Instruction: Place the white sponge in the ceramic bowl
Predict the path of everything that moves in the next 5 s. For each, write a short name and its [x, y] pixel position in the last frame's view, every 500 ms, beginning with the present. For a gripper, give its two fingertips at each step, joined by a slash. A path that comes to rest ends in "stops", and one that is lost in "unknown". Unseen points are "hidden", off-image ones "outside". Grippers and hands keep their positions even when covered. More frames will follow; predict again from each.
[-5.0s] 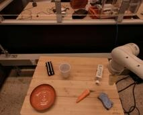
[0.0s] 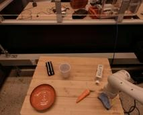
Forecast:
robot's right gripper: [112, 103]/[99, 89] [112, 104]/[99, 90] [112, 103]/[99, 90] [112, 103]/[99, 90] [112, 103]/[99, 91] [112, 102]/[99, 91] [109, 101]/[101, 93] [105, 96]/[103, 95] [103, 96]/[100, 94] [107, 99]/[95, 90] [105, 100]/[92, 88]

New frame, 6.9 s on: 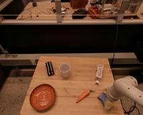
robot's right gripper: [106, 106]/[103, 89] [107, 108]/[106, 90] [107, 109]/[108, 92] [106, 107]/[106, 95] [105, 101]/[105, 98] [105, 102]/[105, 96] [105, 100]/[105, 98] [105, 99]/[105, 97] stops

